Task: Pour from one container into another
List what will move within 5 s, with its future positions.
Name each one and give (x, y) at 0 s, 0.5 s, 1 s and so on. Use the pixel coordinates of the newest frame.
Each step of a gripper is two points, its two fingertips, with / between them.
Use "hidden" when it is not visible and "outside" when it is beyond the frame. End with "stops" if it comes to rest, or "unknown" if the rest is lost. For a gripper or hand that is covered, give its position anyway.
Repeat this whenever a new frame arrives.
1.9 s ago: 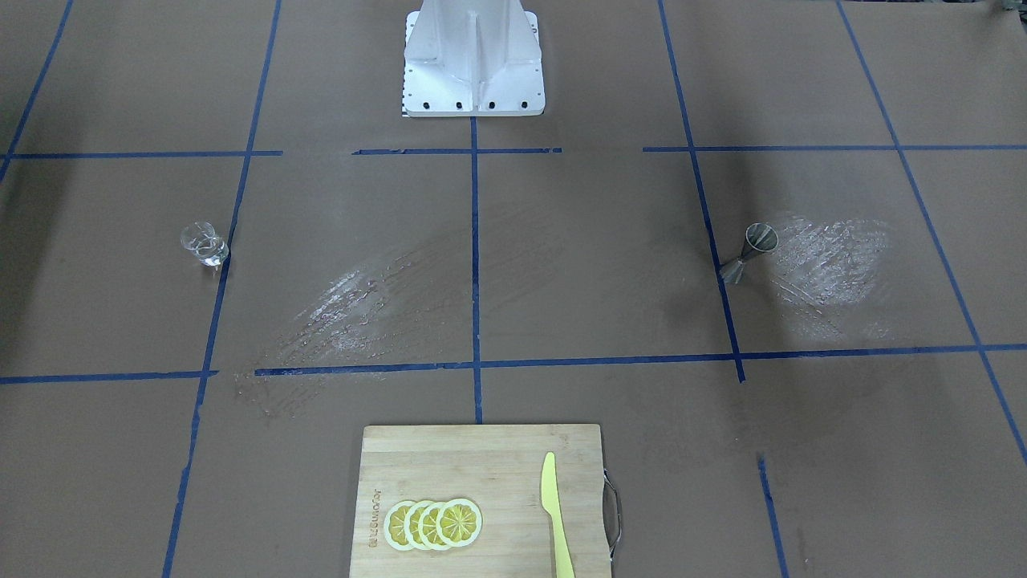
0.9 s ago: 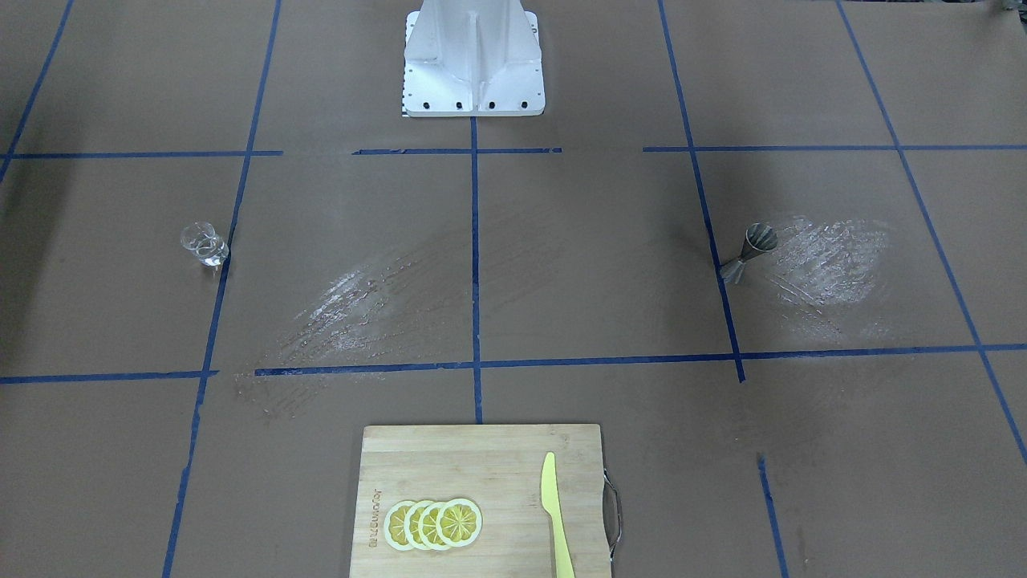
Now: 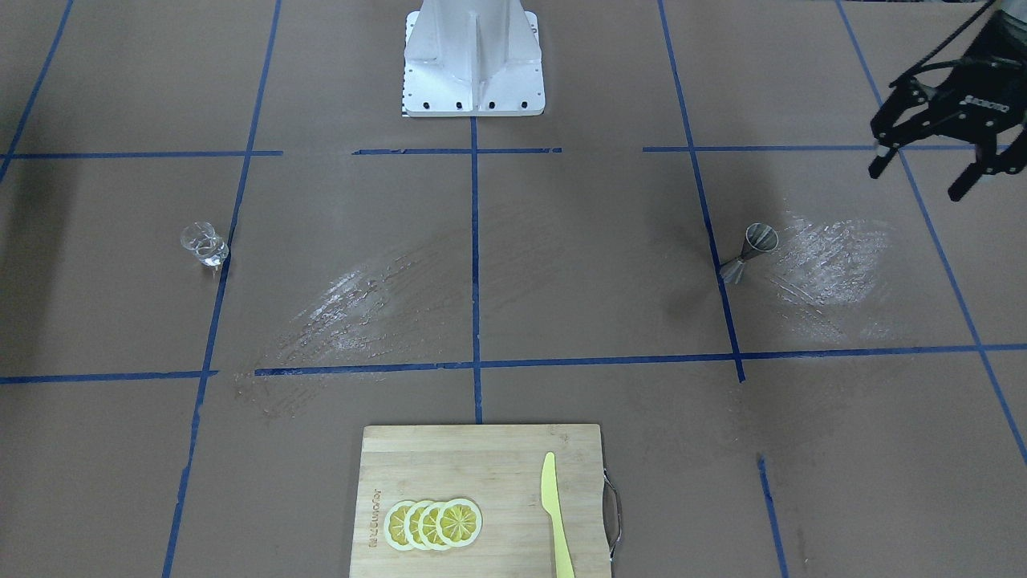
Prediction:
robot's left gripper: (954, 199)/(878, 178) (862, 162)/(796, 145) (812, 161)/(753, 151) (775, 167)/(722, 169) (770, 198)/(721, 205) (763, 220)/(714, 228) (753, 231)/(704, 239) (764, 242)/(716, 251) (768, 256)/(722, 266) (764, 263)/(726, 272) (759, 271)/(745, 275)
robot's right gripper: outside outside outside outside outside outside (63, 171)/outside (106, 168)/(41, 173) (124, 163)/(60, 170) (155, 166)/(92, 172) (169, 165)/(107, 171)

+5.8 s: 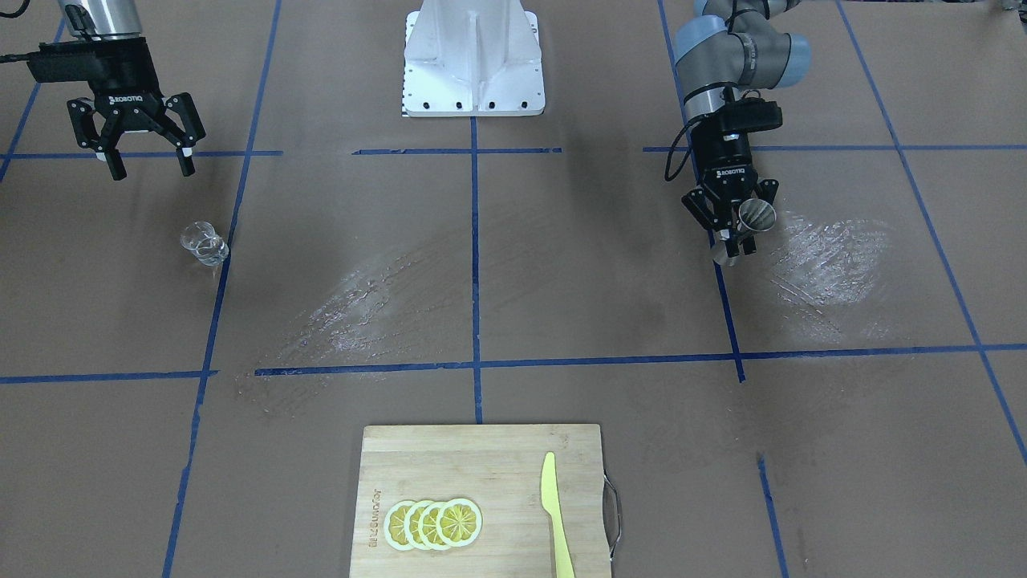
clear glass measuring cup: (205, 244) (205, 244) (205, 244) (205, 244) (205, 244) (206, 244) (207, 243) (217, 238) (233, 231) (250, 223) (267, 214)
steel double-cone jigger: (743, 233) (735, 234) (728, 236) (724, 237) (723, 238) (722, 240) (723, 243) (680, 235) (611, 222) (543, 209) (505, 208)
robot's left gripper: (749, 255)/(736, 257) (731, 250)/(717, 250) (728, 256)/(714, 256) (726, 259)/(713, 259) (725, 261)/(711, 261) (726, 265)/(713, 265) (727, 266)/(714, 266) (720, 264)/(706, 264) (654, 261)/(640, 259) (551, 240)/(538, 236) (482, 214)/(470, 207)
robot's right gripper: (186, 174)/(122, 178) (193, 196)/(132, 201) (217, 215)/(158, 221) (229, 231)/(170, 234) (234, 239)/(176, 242) (234, 246)/(181, 248) (233, 250)/(188, 251) (236, 247)/(204, 249) (248, 231)/(214, 235) (266, 227)/(229, 233) (297, 229)/(261, 241)

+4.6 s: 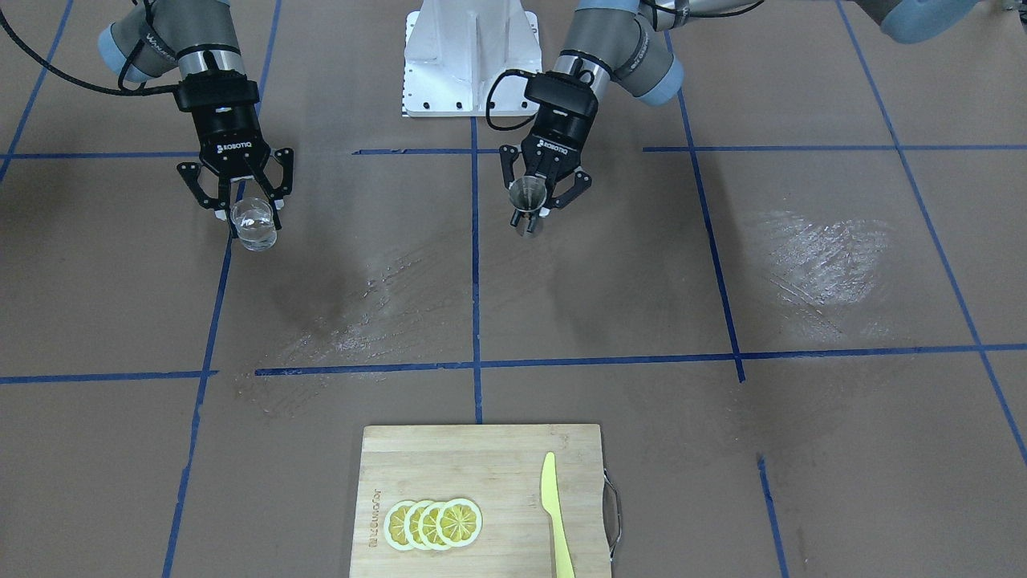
clear glass measuring cup: (254, 222) (271, 212) (288, 203) (307, 194) (340, 187) (363, 184) (369, 186) (376, 195) stops
steel double-cone jigger: (526, 206) (497, 208) (469, 211) (442, 214) (434, 216) (428, 218) stops
robot's left gripper: (529, 232)/(516, 227) (473, 211)/(461, 204) (450, 225)/(440, 217) (441, 237)/(431, 230) (430, 240)/(419, 232) stops
robot's right gripper: (274, 231)/(236, 238) (304, 226)/(269, 240) (327, 209)/(294, 228) (322, 195)/(288, 214) (351, 189)/(319, 208) (377, 182)/(349, 200) (378, 184)/(353, 201) (380, 192)/(356, 207) (387, 202)/(364, 216) (385, 204)/(366, 216) (388, 202)/(373, 210)

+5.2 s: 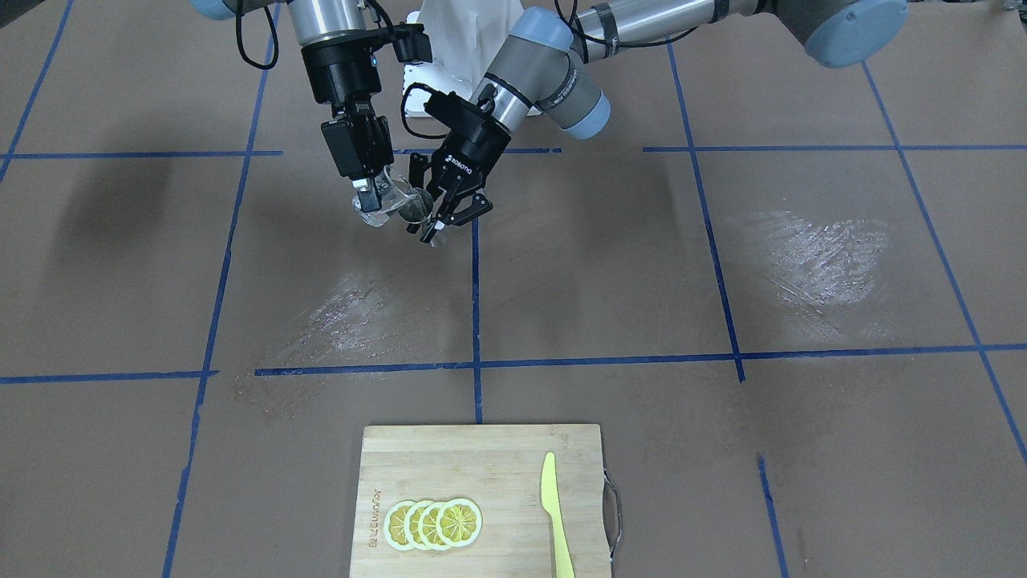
clear glass measuring cup: (380, 202) (380, 202) (379, 201) (358, 195) (336, 189) (311, 183) (250, 187) (191, 192) (165, 210) (143, 226) (130, 236)
steel double-cone jigger: (425, 218) (425, 218) (425, 217) (436, 223) (447, 229) (463, 235) (529, 240) (597, 246) (698, 251) (774, 256) (793, 261)
robot's left gripper: (423, 240)/(412, 233) (422, 240)/(412, 232) (422, 240)/(412, 232) (422, 240)/(412, 232) (430, 242)/(419, 234) (456, 260)/(444, 252) (518, 269)/(505, 262) (612, 277)/(598, 271) (710, 275)/(696, 272) (780, 281)/(766, 280) (809, 287)/(796, 288)
robot's right gripper: (387, 203)/(372, 210) (376, 208)/(365, 212) (379, 204)/(369, 207) (387, 199)/(371, 203) (385, 197)/(360, 203) (328, 188)/(291, 194) (265, 181)/(222, 189) (209, 201)/(168, 207) (176, 220)/(141, 222) (158, 237)/(124, 237) (144, 251)/(110, 249)

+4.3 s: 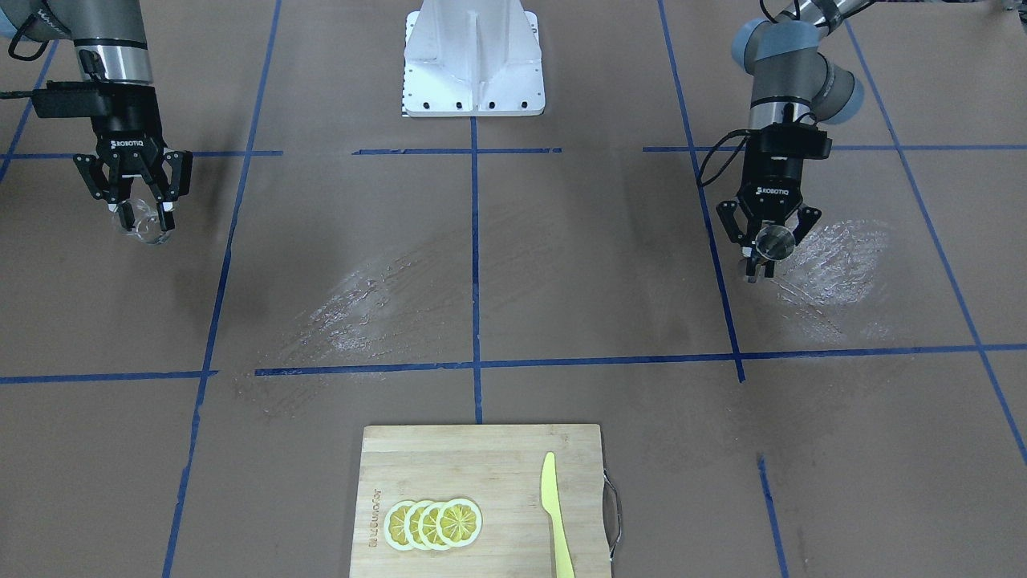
clear glass measuring cup: (148, 222) (132, 234) (130, 236) (131, 236) (132, 236) (135, 235) (139, 234) (143, 233) (149, 233) (156, 234) (163, 237)
steel double-cone jigger: (765, 254) (792, 261) (781, 257) (764, 252) (747, 247) stops
robot's left gripper: (763, 278)/(748, 276) (808, 288)/(794, 288) (791, 277)/(778, 278) (764, 269)/(751, 270) (750, 266)/(738, 267) (751, 267)/(739, 267) (753, 268)/(739, 268) (760, 266)/(728, 266) (768, 250)/(714, 248) (774, 232)/(720, 227) (778, 214)/(725, 206)
robot's right gripper: (167, 229)/(132, 230) (146, 249)/(111, 248) (144, 252)/(110, 250) (147, 250)/(113, 248) (151, 248)/(117, 246) (155, 246)/(121, 245) (159, 244)/(125, 242) (161, 244)/(126, 243) (162, 246)/(128, 244) (165, 248)/(132, 246) (189, 248)/(157, 247)

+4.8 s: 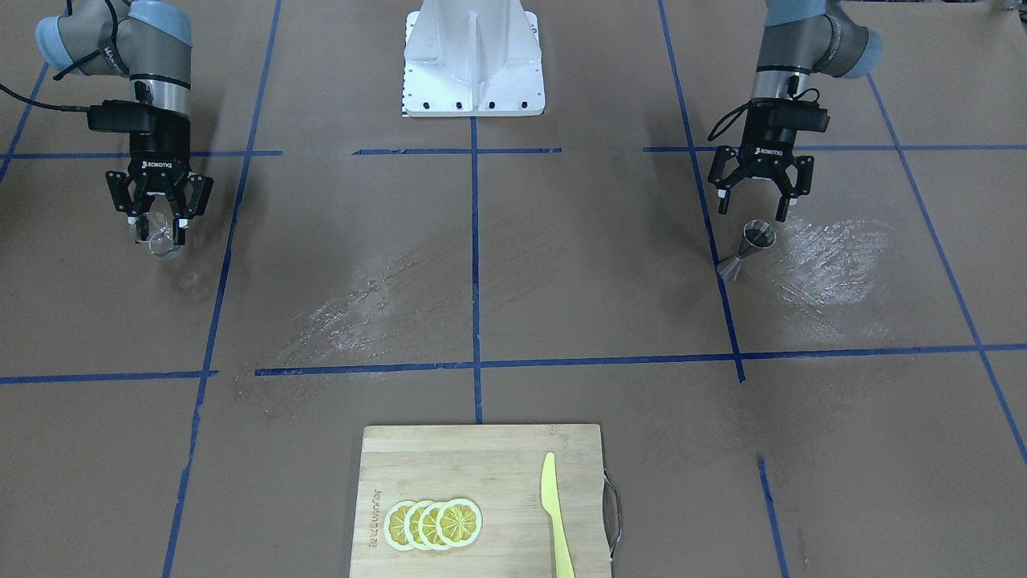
clear glass measuring cup: (159, 234) (168, 239) (177, 244) stops
robot's left gripper: (777, 224)/(723, 217) (774, 209)/(721, 200) (767, 201)/(714, 190) (762, 181)/(709, 166) (749, 168)/(698, 150) (737, 136)/(684, 115) (735, 124)/(682, 101) (738, 121)/(686, 97) (780, 127)/(724, 101) (892, 156)/(824, 130) outside/(966, 185)
robot's right gripper: (176, 247)/(143, 245) (202, 252)/(170, 251) (203, 256)/(172, 255) (205, 256)/(168, 254) (216, 250)/(159, 248) (207, 237)/(151, 235) (194, 192)/(137, 192) (214, 116)/(158, 117) (205, 88)/(140, 85) (159, 95)/(77, 93) (61, 108)/outside

